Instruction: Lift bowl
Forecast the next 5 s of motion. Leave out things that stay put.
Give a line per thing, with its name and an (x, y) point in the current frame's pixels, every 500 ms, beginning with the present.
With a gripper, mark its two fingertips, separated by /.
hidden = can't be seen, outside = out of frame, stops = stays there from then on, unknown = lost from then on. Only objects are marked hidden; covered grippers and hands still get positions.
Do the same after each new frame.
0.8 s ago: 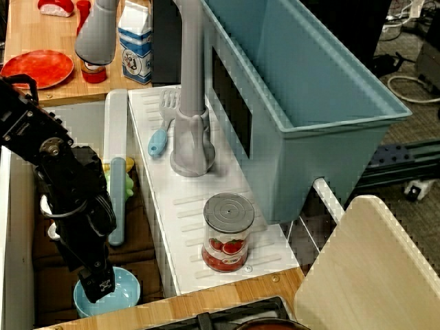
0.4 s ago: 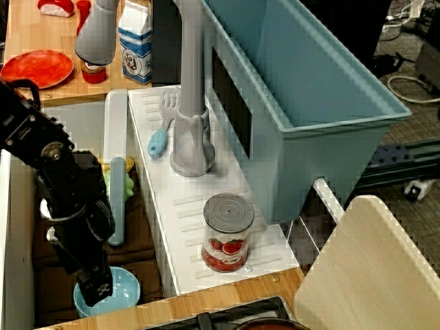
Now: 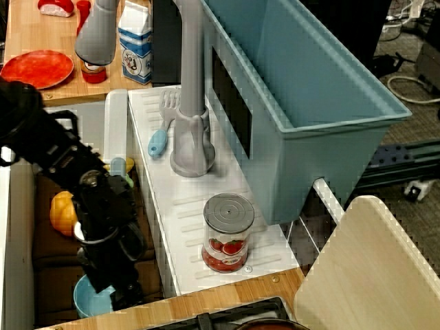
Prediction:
light blue bowl: (107, 294) (107, 294) (108, 290) (111, 280) (115, 270) (102, 246) (74, 219) (56, 200) (52, 183) (54, 165) (54, 157)
black robot gripper: (122, 312)/(98, 289) (134, 310)/(111, 294) (141, 306)/(120, 294) (139, 297)/(123, 287) (136, 288)/(126, 280) (120, 262)/(113, 254) (89, 232)/(83, 223) (72, 208)/(66, 199) (69, 187)/(64, 178) (71, 166)/(67, 157) (70, 157)/(65, 148)

